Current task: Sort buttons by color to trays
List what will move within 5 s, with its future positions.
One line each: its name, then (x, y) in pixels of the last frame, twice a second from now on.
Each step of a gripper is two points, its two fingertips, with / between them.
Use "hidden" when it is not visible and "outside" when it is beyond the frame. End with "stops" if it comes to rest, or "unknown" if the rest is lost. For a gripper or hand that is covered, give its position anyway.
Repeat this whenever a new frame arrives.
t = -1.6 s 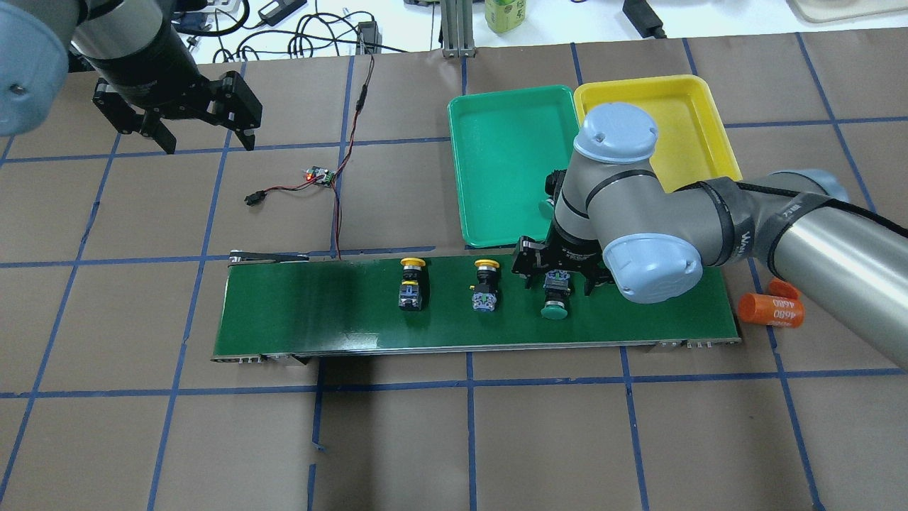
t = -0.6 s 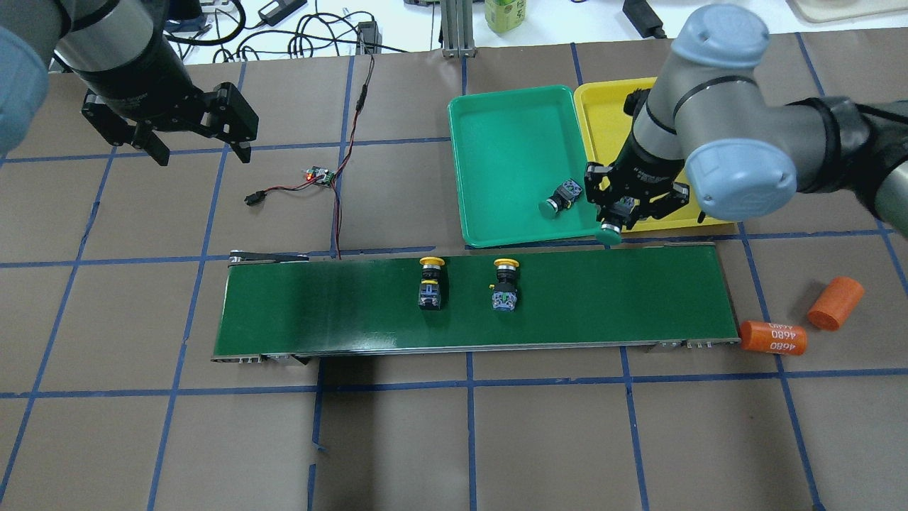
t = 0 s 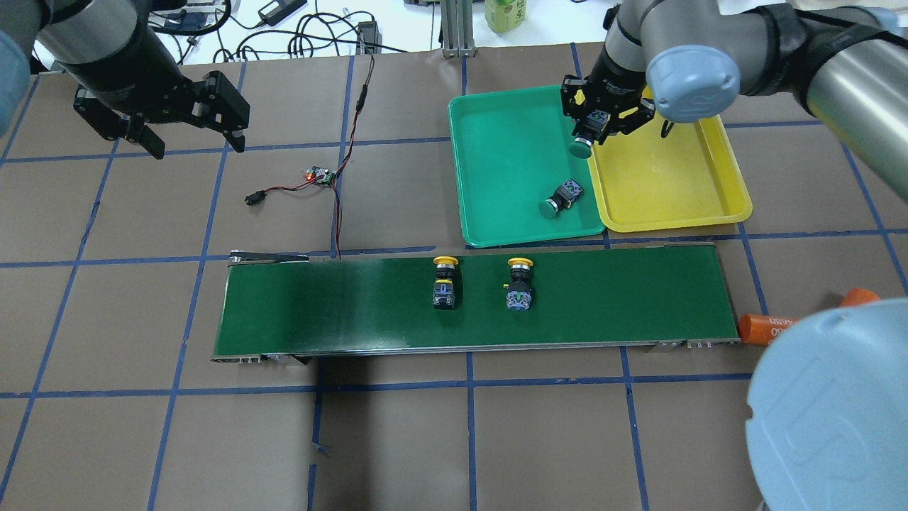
green-capped push button: (587, 135) (564, 142) (541, 149) (522, 155) stops
yellow-capped push button: (519, 284) (529, 283) (538, 283) (549, 282) (564, 282) (573, 282) (583, 275) (625, 193) (669, 172) (667, 192) hidden
yellow-capped push button: (444, 281) (453, 281) (462, 280) (472, 280) (487, 280) (498, 280) (507, 280) (519, 278) (526, 278) (536, 278) (547, 278)
robot's left gripper: (166, 153)/(240, 146) (175, 152)/(247, 145) (175, 153)/(248, 146) (175, 153)/(249, 146) (182, 155)/(254, 148) (181, 162)/(253, 155) (173, 152)/(245, 144) (173, 154)/(246, 145) (160, 152)/(236, 144) (154, 153)/(231, 146) (159, 177)/(237, 171)
robot's right gripper: (580, 132)/(604, 139) (536, 137)/(558, 145) (533, 145)/(583, 159) (557, 230)/(615, 242) (553, 264)/(609, 274) (552, 274)/(605, 284) (568, 281)/(593, 286) (605, 199)/(631, 201) (664, 172)/(689, 172) (658, 171)/(711, 171) (627, 204)/(691, 204)

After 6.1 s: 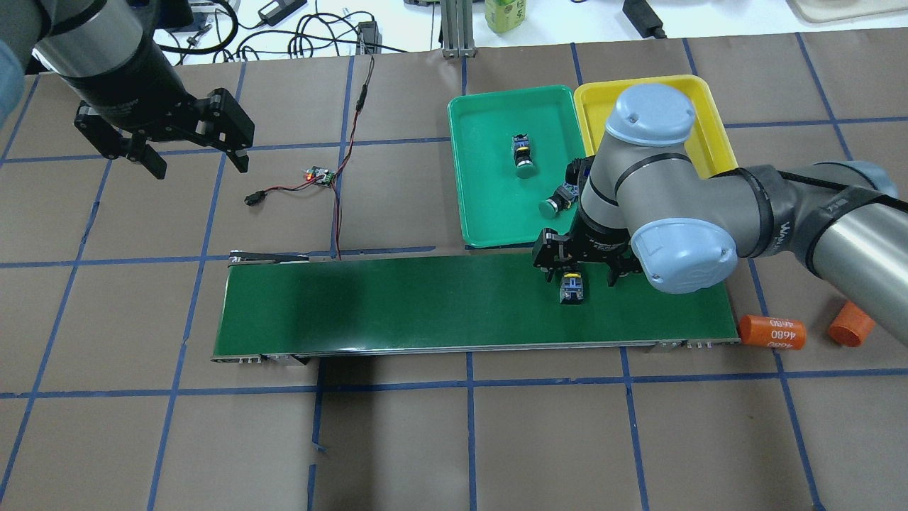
yellow-capped push button: (572, 278) (584, 245) (597, 212) (610, 188) (624, 168) (631, 158) stops
robot's left gripper: (168, 173)/(243, 167) (174, 177)/(248, 170) (180, 177)/(254, 168) (160, 173)/(237, 167) (155, 169)/(233, 164) (156, 167)/(233, 162) (161, 162)/(237, 155) (159, 161)/(235, 153) (157, 160)/(233, 152) stops
robot's right gripper: (552, 275)/(609, 279) (567, 290)/(595, 292) (581, 234)/(602, 236) (624, 155)/(643, 157) (634, 153)/(657, 153) (633, 141)/(688, 143) (637, 170)/(709, 167) (648, 228)/(729, 226) (660, 234)/(741, 234) (669, 221)/(753, 221) (666, 224)/(749, 225)

